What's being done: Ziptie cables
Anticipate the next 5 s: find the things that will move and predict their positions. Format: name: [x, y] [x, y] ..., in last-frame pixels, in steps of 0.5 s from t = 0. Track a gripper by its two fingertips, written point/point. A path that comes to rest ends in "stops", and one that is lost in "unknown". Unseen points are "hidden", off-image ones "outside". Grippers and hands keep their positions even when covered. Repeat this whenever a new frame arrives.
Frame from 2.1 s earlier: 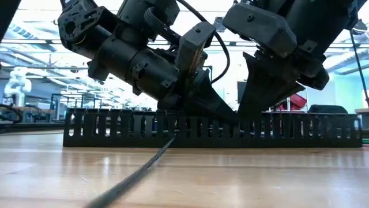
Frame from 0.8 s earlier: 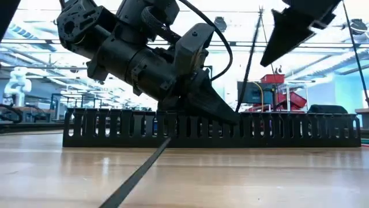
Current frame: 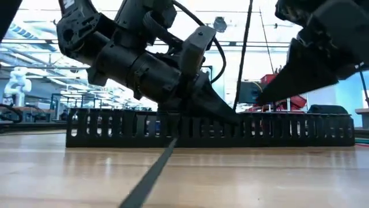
black slotted cable duct: [210, 129] [212, 129] [213, 129] [215, 129] [217, 129] [217, 129] [221, 130] [219, 131] [210, 131] [201, 132] [201, 132]
long black cable tie: [178, 135] [178, 135] [179, 135] [180, 135] [180, 135] [180, 135] [180, 135] [201, 135] [199, 135] [197, 134] [196, 134]
left gripper: [240, 124]/[238, 120] [241, 123]/[239, 119] [241, 123]/[240, 119] [242, 123]/[240, 119] [243, 123]/[242, 119] [244, 123]/[243, 119] [245, 125]/[243, 121] [240, 130]/[239, 123] [215, 118]/[216, 111] [189, 104]/[192, 98] [154, 108]/[159, 103]
right gripper: [255, 101]/[259, 105] [240, 96]/[244, 101] [229, 96]/[234, 102] [233, 105]/[238, 110] [239, 108]/[243, 113] [246, 126]/[252, 131] [251, 127]/[256, 131] [265, 55]/[270, 62] [290, 58]/[297, 65] [316, 65]/[325, 71] [318, 75]/[331, 79]

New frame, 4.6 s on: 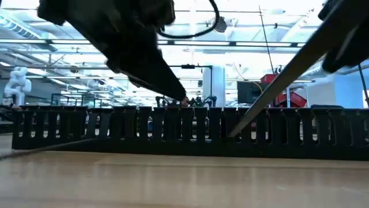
black slotted cable duct: [199, 132] [202, 132] [205, 132] [209, 132] [215, 132] [219, 131] [213, 128] [178, 125] [157, 127] [152, 127] [152, 127]
long black cable tie: [196, 134] [196, 134] [196, 134] [194, 134] [186, 133] [176, 134] [164, 140] [145, 139] [124, 134] [115, 131] [114, 130]
bundle of coloured wires: hidden hidden hidden hidden hidden hidden hidden [216, 138] [199, 136] [193, 136] [193, 136]
left gripper: [182, 101]/[186, 95] [145, 111]/[151, 105] [108, 121]/[116, 116] [80, 129]/[90, 125] [92, 129]/[101, 126] [98, 131]/[108, 128] [84, 139]/[97, 134] [71, 136]/[82, 132] [59, 135]/[70, 131] [70, 82]/[78, 79] [120, 64]/[124, 61]
right gripper: [323, 67]/[332, 72] [316, 78]/[330, 81] [310, 89]/[329, 90] [305, 102]/[328, 101] [307, 122]/[328, 124] [310, 139]/[328, 143] [314, 142]/[330, 148] [263, 138]/[273, 143] [243, 136]/[253, 140] [216, 92]/[219, 96] [205, 84]/[210, 87]

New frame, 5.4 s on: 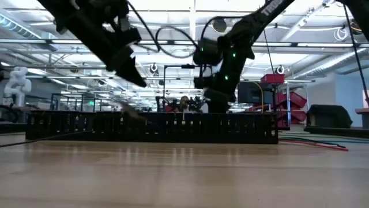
left gripper: [144, 87]/[146, 85] [138, 99]/[141, 96] [135, 98]/[141, 96] [132, 97]/[140, 96] [139, 101]/[148, 100] [153, 108]/[161, 106] [167, 116]/[174, 112] [168, 112]/[173, 109] [165, 105]/[168, 103] [163, 116]/[167, 113] [161, 115]/[166, 113]
right gripper: [212, 124]/[221, 125] [217, 127]/[223, 128] [221, 117]/[227, 118] [226, 107]/[231, 109] [227, 96]/[231, 98] [225, 84]/[228, 86] [223, 72]/[226, 75] [231, 81]/[234, 83] [235, 112]/[238, 114] [235, 125]/[241, 127] [234, 120]/[238, 122]

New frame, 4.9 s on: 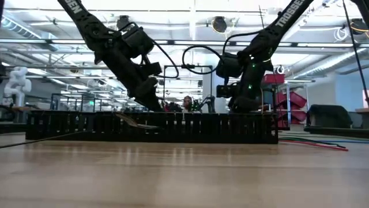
long black duct cover: hidden [208, 110] [206, 110] [204, 109] [208, 101] [222, 81] [237, 69] [246, 70] [244, 63] [244, 59] [249, 62]
left gripper: [160, 116]/[165, 114] [165, 109]/[170, 106] [160, 113]/[165, 109] [154, 116]/[161, 111] [157, 108]/[163, 102] [170, 82]/[175, 75] [185, 65]/[189, 57] [193, 64]/[197, 55] [195, 60]/[198, 51] [198, 59]/[201, 50] [192, 63]/[195, 53]
right gripper: [234, 124]/[239, 126] [231, 103]/[236, 105] [230, 101]/[235, 102] [229, 98]/[234, 100] [231, 88]/[234, 91] [235, 70]/[238, 72] [233, 60]/[237, 62] [226, 65]/[232, 67] [229, 65]/[229, 72] [231, 65]/[229, 75] [236, 69]/[235, 77]

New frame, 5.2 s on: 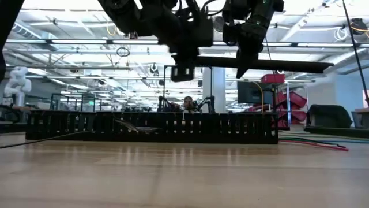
black slotted cable duct: [152, 127] [152, 127] [152, 127] [152, 127] [152, 127] [145, 125] [142, 125] stops
bundle of coloured wires: [193, 136] [193, 136] [193, 136] [193, 136] [191, 136] [178, 132] [176, 132] stops
long black duct cover: [252, 64] [261, 69] [288, 83] [289, 82] [289, 82] [289, 83] [290, 89] [291, 90] [291, 92] [291, 93] [290, 96]
left gripper: [187, 65]/[190, 54] [148, 68]/[151, 65] [165, 83]/[170, 80] [154, 105]/[159, 102] [134, 131]/[141, 125] [134, 127]/[141, 123] [138, 115]/[144, 112] [177, 87]/[180, 83] [190, 99]/[194, 95] [202, 111]/[207, 108] [210, 121]/[215, 118]
right gripper: [239, 70]/[238, 79] [250, 77]/[250, 86] [274, 94]/[277, 99] [274, 94]/[276, 99] [273, 94]/[276, 99] [274, 96]/[277, 101] [274, 104]/[282, 106] [273, 105]/[280, 107] [277, 106]/[285, 108] [281, 107]/[290, 109] [283, 109]/[293, 110]

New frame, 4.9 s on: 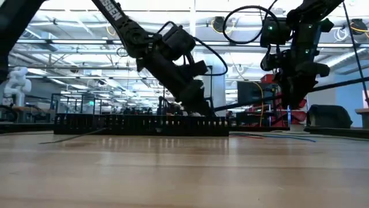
black slotted cable duct: [141, 125] [136, 125] [130, 125] [125, 125] [125, 125] [126, 125] [126, 125] [126, 125] [126, 125] [128, 125] [132, 125]
long black cable tie: [112, 129] [102, 129] [92, 129] [82, 129] [82, 129] [82, 130] [82, 130] [83, 130] [83, 130] [85, 129] [93, 131]
bundle of coloured wires: [174, 132] [169, 132] [163, 132] [158, 132] [158, 132] [158, 132] [158, 132] [158, 132] [158, 132] [160, 132] [163, 131]
long black duct cover: [291, 95] [286, 100] [281, 105] [276, 110] [272, 112] [269, 118] [269, 119] [269, 120] [270, 120] [271, 121] [275, 122]
left gripper: [212, 120]/[217, 118] [200, 123]/[206, 120] [188, 126]/[195, 123] [176, 129]/[184, 125] [176, 129]/[184, 125] [177, 129]/[185, 125] [177, 129]/[185, 125] [177, 129]/[185, 125] [178, 129]/[186, 125] [180, 129]/[188, 125] [184, 128]/[192, 124]
right gripper: [284, 108]/[294, 109] [277, 114]/[286, 115] [270, 120]/[279, 121] [264, 125]/[271, 127] [261, 127]/[269, 128] [257, 131]/[264, 134] [244, 117]/[250, 121] [232, 104]/[237, 107] [220, 91]/[223, 94] [204, 107]/[208, 109] [199, 113]/[203, 115]

